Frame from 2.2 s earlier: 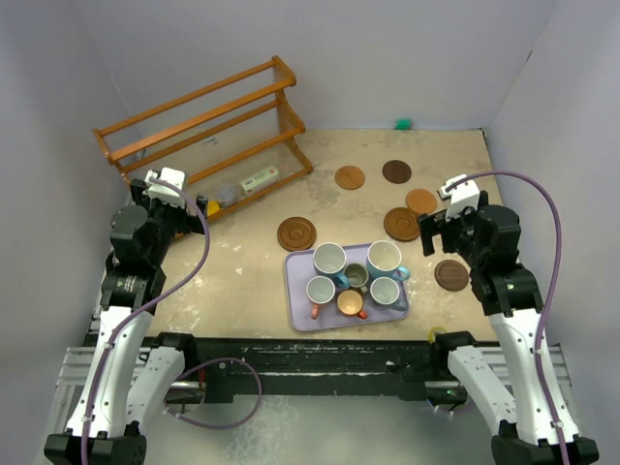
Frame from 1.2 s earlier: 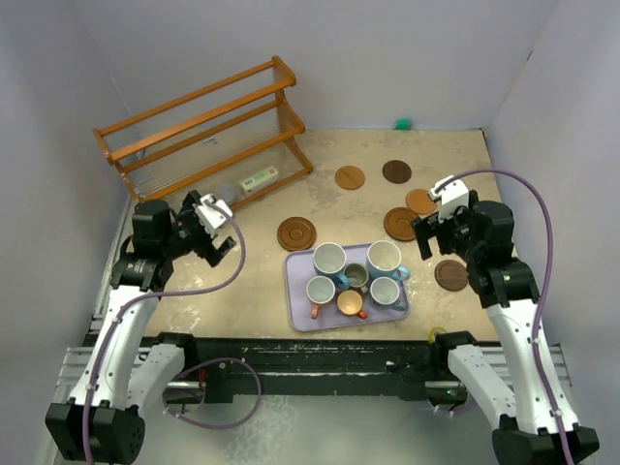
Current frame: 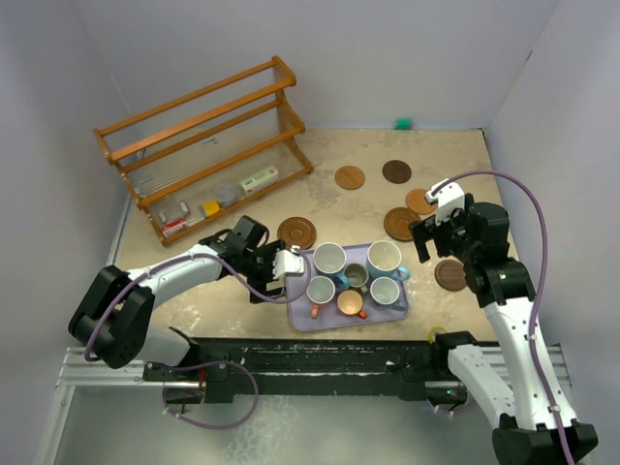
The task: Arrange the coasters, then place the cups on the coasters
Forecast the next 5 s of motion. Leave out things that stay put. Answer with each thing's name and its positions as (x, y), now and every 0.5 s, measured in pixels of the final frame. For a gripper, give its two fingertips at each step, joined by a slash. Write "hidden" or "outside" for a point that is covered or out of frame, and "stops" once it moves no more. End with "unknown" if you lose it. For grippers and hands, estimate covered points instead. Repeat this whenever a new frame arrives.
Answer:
lavender tray: (347, 287) (347, 287) (347, 287) (353, 288) (367, 290) stops
large blue mug: (330, 263) (330, 263) (330, 263) (338, 263) (353, 264) stops
large light blue mug: (386, 261) (386, 261) (386, 261) (393, 262) (407, 266) stops
white-lined mug with salmon handle: (320, 293) (320, 293) (320, 293) (327, 293) (340, 293) stops
small olive cup: (356, 277) (356, 277) (356, 277) (363, 278) (377, 281) stops
small orange cup: (351, 303) (351, 303) (351, 303) (357, 304) (370, 307) stops
grey mug: (386, 293) (386, 293) (386, 293) (393, 295) (406, 299) stops
large brown ridged coaster: (296, 233) (296, 233) (296, 233) (296, 233) (296, 233) hidden (297, 236) (297, 236) (298, 234) (301, 229) (303, 221)
robot's left gripper: (277, 269)/(277, 300) (281, 271)/(281, 301) (285, 266)/(286, 295) (296, 264)/(296, 292) (307, 263)/(307, 292) (310, 243)/(310, 276) (287, 216)/(295, 248) (277, 222)/(287, 252) (275, 229)/(285, 258) (285, 216)/(294, 244) (299, 210)/(307, 237)
robot's right gripper: (414, 237)/(449, 218) (416, 238)/(450, 220) (416, 238)/(451, 220) (416, 238)/(451, 219) (416, 238)/(450, 220) (429, 237)/(463, 222) (447, 257)/(478, 242) (449, 270)/(474, 256) (449, 261)/(470, 249) (445, 244)/(463, 235) (447, 240)/(470, 229)

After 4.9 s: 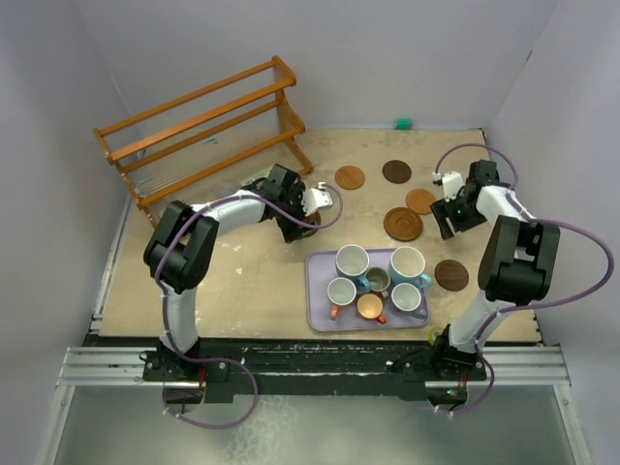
large brown ridged coaster: (302, 222) (303, 220) (303, 220) (304, 219) (311, 216) (330, 214) (335, 213) stops
dark wooden coaster: (451, 275) (451, 275) (451, 275) (450, 269) (437, 248) (434, 240) (434, 240) (434, 240) (434, 240) hidden hidden
robot's left gripper: (294, 211)/(303, 238) (308, 214)/(314, 241) (282, 205)/(292, 232) (276, 209)/(287, 234) (288, 206)/(297, 229) (316, 206)/(324, 229) (316, 201)/(325, 226) (272, 181)/(288, 210) (234, 188)/(256, 216) (231, 194)/(253, 221) (229, 196)/(252, 224)
robot's right gripper: (444, 237)/(464, 228) (453, 267)/(478, 254) (450, 288)/(474, 271) (445, 283)/(467, 267) (431, 258)/(451, 243) (432, 239)/(453, 224) (417, 218)/(440, 202) (379, 200)/(400, 184) (352, 179)/(375, 168) (333, 196)/(355, 180) (337, 197)/(358, 180)

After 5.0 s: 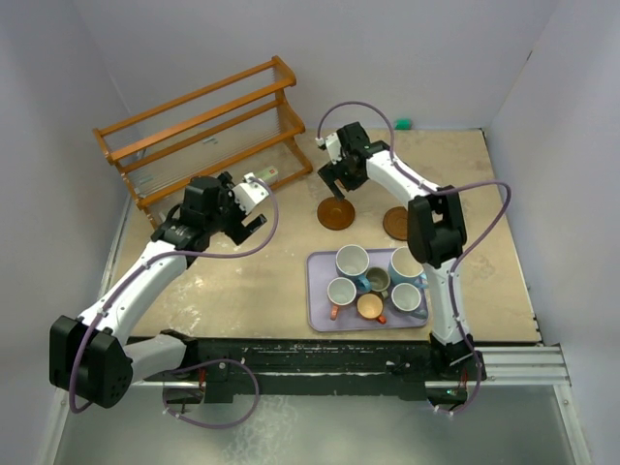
large brown ridged coaster: (402, 224) (402, 224) (402, 224) (402, 224) (402, 224) (402, 224) (402, 224) (401, 223) (394, 213) (376, 199) (360, 189)
light wooden coaster: (350, 177) (350, 177) (350, 177) (357, 177) (374, 173) (374, 173) (374, 173) hidden hidden hidden hidden
robot's right gripper: (337, 197)/(358, 181) (332, 179)/(354, 166) (332, 174)/(355, 163) (345, 179)/(367, 170) (381, 185)/(405, 178) (384, 203)/(406, 191) (384, 222)/(402, 211) (382, 227)/(395, 218) (373, 213)/(380, 206) (356, 198)/(363, 192) (331, 188)/(338, 183)

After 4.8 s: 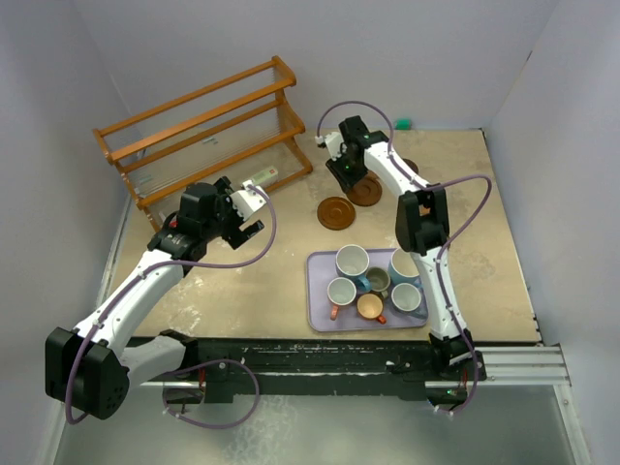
large brown ridged coaster: (364, 191) (356, 188) (347, 185) (342, 183) hidden hidden hidden (341, 183) stops
robot's right gripper: (343, 191)/(349, 185) (322, 189)/(328, 183) (322, 193)/(335, 179) (312, 201)/(324, 182) (313, 217)/(323, 198) (325, 218)/(335, 200) (331, 213)/(343, 195) (363, 153)/(385, 143) (357, 150)/(379, 147) (358, 144)/(380, 141) (360, 154)/(381, 151)

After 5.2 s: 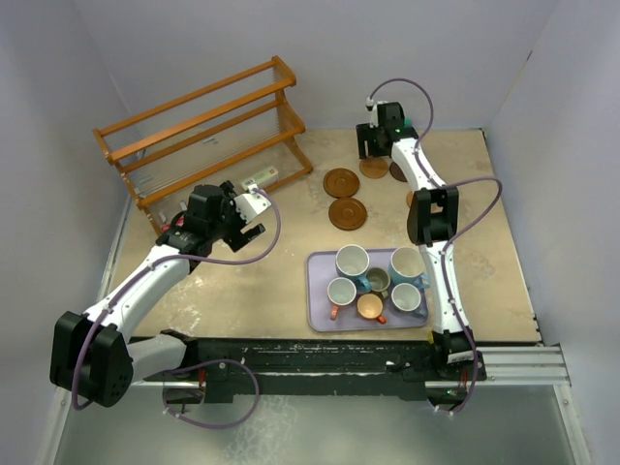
light wooden coaster: (373, 167) (374, 166) (375, 166) (377, 166) (378, 170) (381, 179) stops
robot's right gripper: (361, 155)/(381, 152) (361, 158)/(381, 151) (360, 165)/(380, 153) (360, 171)/(378, 161) (367, 180)/(379, 176) (368, 188)/(378, 185) (367, 191)/(376, 188) (368, 178)/(387, 171) (410, 180)/(436, 174) (421, 194)/(439, 189) (424, 201)/(434, 198)

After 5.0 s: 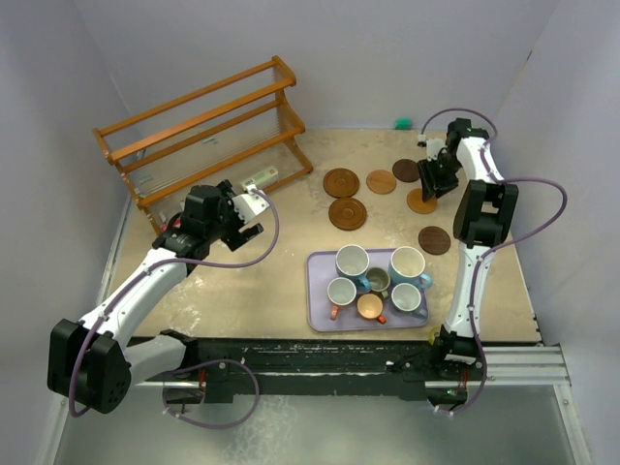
light wooden coaster: (421, 201) (402, 211) (392, 214) stops
dark wooden coaster: (434, 240) (434, 240) (434, 240) (434, 240) (434, 240) (434, 240) (434, 240) (434, 239) (432, 233) (429, 225) (426, 217)
robot's right gripper: (423, 200)/(435, 197) (408, 211)/(416, 208) (395, 212)/(402, 208) (392, 215)/(402, 210) (406, 205)/(420, 199) (431, 230)/(446, 224) (434, 232)/(449, 226) (436, 228)/(448, 223) (431, 215)/(443, 211) (430, 206)/(442, 202) (423, 190)/(439, 184)

